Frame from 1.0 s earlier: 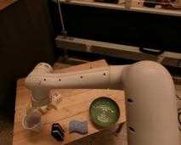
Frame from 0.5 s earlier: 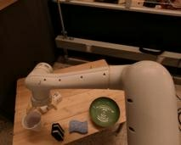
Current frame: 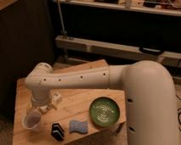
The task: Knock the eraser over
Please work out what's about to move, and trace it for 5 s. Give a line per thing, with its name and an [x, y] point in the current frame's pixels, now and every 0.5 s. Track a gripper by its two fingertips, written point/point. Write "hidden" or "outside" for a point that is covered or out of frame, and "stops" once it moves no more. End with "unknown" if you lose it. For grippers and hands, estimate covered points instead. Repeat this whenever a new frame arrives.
robot's right gripper: [53, 110]/[27, 115] [53, 110]/[27, 115] [53, 110]/[27, 115] [53, 110]/[27, 115] [56, 103]/[30, 106] [49, 102]/[37, 103] [47, 123]/[45, 123] outside outside outside outside

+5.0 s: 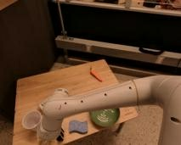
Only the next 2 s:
robot's right gripper: outside outside [53, 143]/[51, 143] [52, 143]/[51, 143] [59, 126]/[58, 125]

